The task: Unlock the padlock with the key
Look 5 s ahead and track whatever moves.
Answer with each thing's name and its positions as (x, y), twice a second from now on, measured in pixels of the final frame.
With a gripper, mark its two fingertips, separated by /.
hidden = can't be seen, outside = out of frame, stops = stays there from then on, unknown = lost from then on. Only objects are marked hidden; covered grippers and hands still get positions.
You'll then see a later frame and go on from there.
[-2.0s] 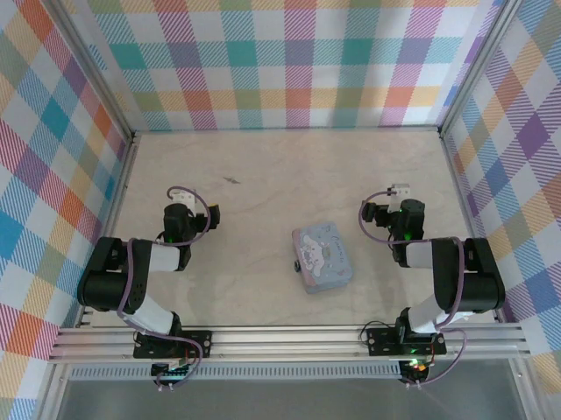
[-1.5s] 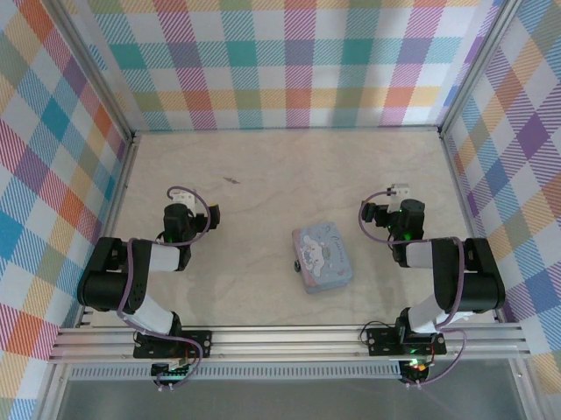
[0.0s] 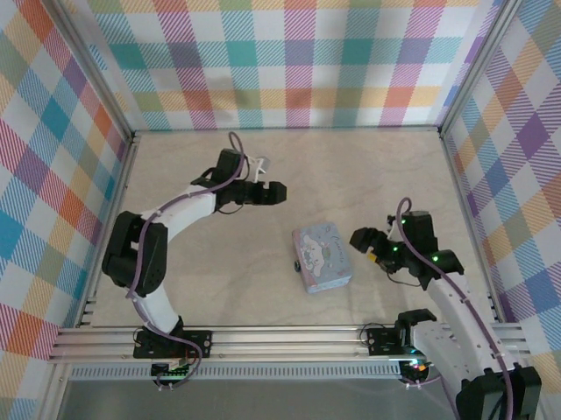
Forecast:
light blue cartoon tin box: (323, 257) (323, 257) (317, 253) (301, 233) (291, 220) (293, 220) stops
small teal padlock: (297, 266) (297, 266) (295, 262) (289, 252) (289, 242) (292, 242) stops
robot's left gripper: (269, 196)/(287, 195) (292, 212)/(305, 213) (299, 226)/(309, 228) (274, 222)/(285, 222) (263, 221)/(275, 219) (260, 216)/(277, 212) (222, 195)/(248, 182) (227, 187)/(242, 177) (225, 184)/(238, 176) stops
robot's right gripper: (351, 241)/(367, 254) (332, 276)/(349, 289) (325, 262)/(340, 276) (316, 228)/(330, 238) (305, 208)/(319, 215) (308, 206)/(326, 213) (319, 192)/(339, 197) (313, 207)/(331, 208) (308, 224)/(327, 224) (310, 225)/(328, 225) (312, 228)/(331, 228)

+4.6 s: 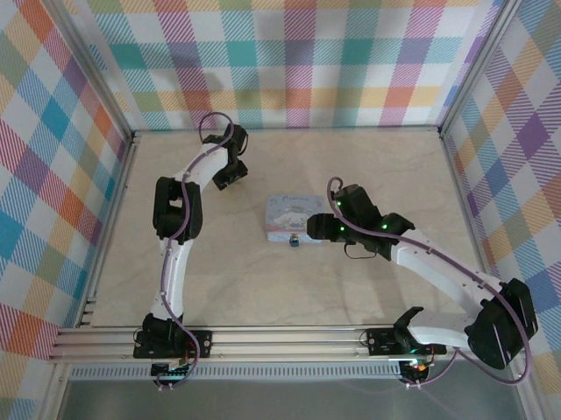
small silver keys on a ring: hidden hidden hidden (242, 173) (266, 179) (291, 188) (294, 192) (296, 195) (299, 200) (305, 206) (307, 209)
robot's left gripper: (224, 185)/(237, 178) (228, 183)/(234, 180) (229, 185)/(230, 185) (231, 173)/(232, 173) (270, 180)/(270, 179) (288, 190)/(288, 190) (290, 196)/(290, 196) (292, 199)/(292, 199) (283, 199)/(292, 202) (291, 203)/(298, 208) (300, 209)/(305, 213)
robot's right gripper: (310, 226)/(329, 227) (313, 228)/(332, 229) (316, 228)/(335, 230) (306, 224)/(323, 225) (301, 206)/(312, 208) (297, 199)/(305, 201) (298, 190)/(305, 192) (300, 188)/(300, 188) (309, 180)/(310, 181) (308, 195)/(308, 195) (306, 198)/(307, 198)

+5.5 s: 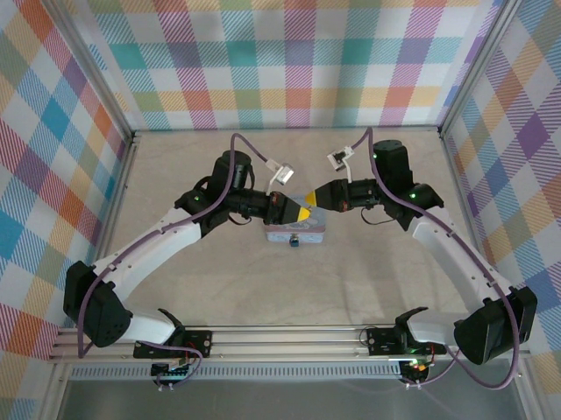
small silver keys on a ring: (309, 208) (310, 206) (310, 197) (311, 192) (311, 192) (312, 192) (312, 192) (312, 190) (317, 191) (315, 204) (310, 207)
robot's left gripper: (308, 215)/(308, 215) (309, 212)/(309, 212) (310, 202)/(310, 202) (310, 197)/(310, 197) (310, 198)/(310, 198) (311, 198)/(311, 198) (312, 198)/(312, 198) (307, 204)/(312, 206) (290, 200)/(306, 209) (295, 206)/(310, 223) (296, 203)/(309, 220)
robot's right gripper: (306, 200)/(306, 200) (308, 198)/(314, 197) (312, 205)/(316, 205) (313, 198)/(316, 197) (315, 195)/(317, 193) (312, 194)/(313, 193) (312, 190)/(313, 190) (315, 183)/(315, 183) (321, 183)/(322, 183) (315, 196)/(316, 196) (306, 201)/(306, 201)

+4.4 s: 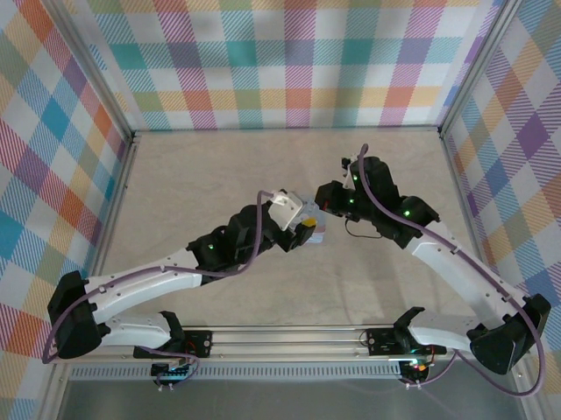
small silver keys on a ring: (316, 203) (311, 207) (306, 210) (306, 209) (305, 206) (305, 204) (305, 204) (303, 203) (295, 196) (287, 192) (287, 195)
robot's left gripper: (295, 203)/(313, 219) (295, 205)/(308, 222) (301, 206)/(307, 215) (303, 207)/(303, 208) (300, 205)/(307, 214) (301, 204)/(308, 212) (299, 200)/(307, 209) (304, 204)/(304, 204) (297, 201)/(297, 201) (288, 195)/(289, 195) (289, 199)/(289, 200)
robot's right gripper: (317, 195)/(317, 195) (308, 200)/(309, 200) (303, 202)/(304, 202) (305, 201)/(305, 201) (304, 197)/(304, 198) (304, 197)/(305, 197) (304, 198)/(305, 198) (304, 198)/(306, 198) (314, 198)/(323, 199) (303, 199)/(309, 197) (304, 189)/(310, 189)

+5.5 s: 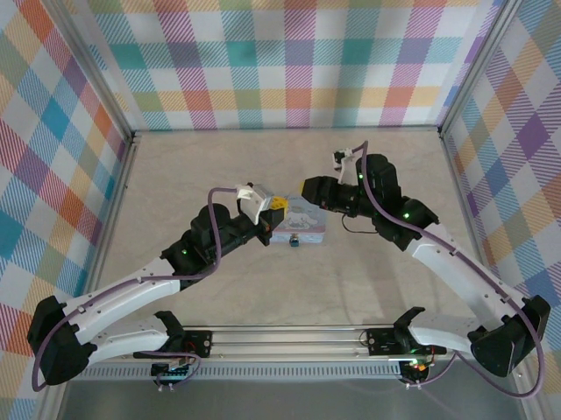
small silver keys on a ring: (287, 199) (291, 198) (288, 194) (293, 194) (294, 194) (299, 197) (307, 199) (303, 207) (305, 206) (305, 201) (304, 196)
robot's left gripper: (286, 202)/(287, 203) (290, 202)/(290, 203) (287, 199)/(287, 199) (293, 197)/(293, 197) (295, 198)/(295, 198) (280, 195)/(284, 199) (298, 198)/(300, 200) (301, 206)/(301, 208) (304, 210)/(304, 210) (305, 203)/(305, 203) (305, 202)/(305, 202)
robot's right gripper: (299, 188)/(306, 190) (293, 199)/(299, 201) (297, 192)/(301, 190) (296, 191)/(298, 188) (296, 188)/(296, 188) (301, 188)/(301, 188) (307, 189)/(307, 189) (305, 196)/(305, 196) (303, 198)/(303, 198) (310, 198)/(312, 195) (307, 196)/(308, 195)

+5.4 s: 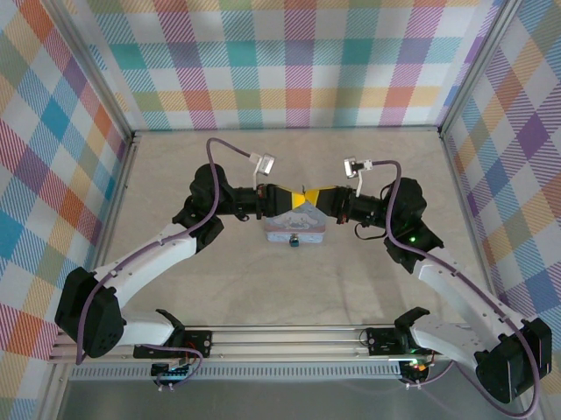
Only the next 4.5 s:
small silver keys on a ring: (304, 192) (300, 198) (298, 204) (299, 199) (301, 191) (301, 186) (300, 184) (301, 185) (303, 188) (326, 190)
robot's left gripper: (305, 200)/(305, 200) (293, 197)/(295, 199) (297, 198)/(298, 198) (297, 191)/(297, 191) (299, 185)/(299, 185) (299, 181)/(299, 181) (300, 181)/(300, 181) (300, 180)/(300, 179) (296, 185)/(299, 183) (272, 207)/(286, 205)
robot's right gripper: (306, 194)/(306, 194) (304, 197)/(304, 197) (300, 205)/(300, 205) (303, 204)/(309, 200) (304, 186)/(309, 186) (303, 183)/(306, 183) (301, 185)/(303, 185) (303, 185)/(304, 185) (306, 188)/(306, 188) (329, 191)/(329, 190)

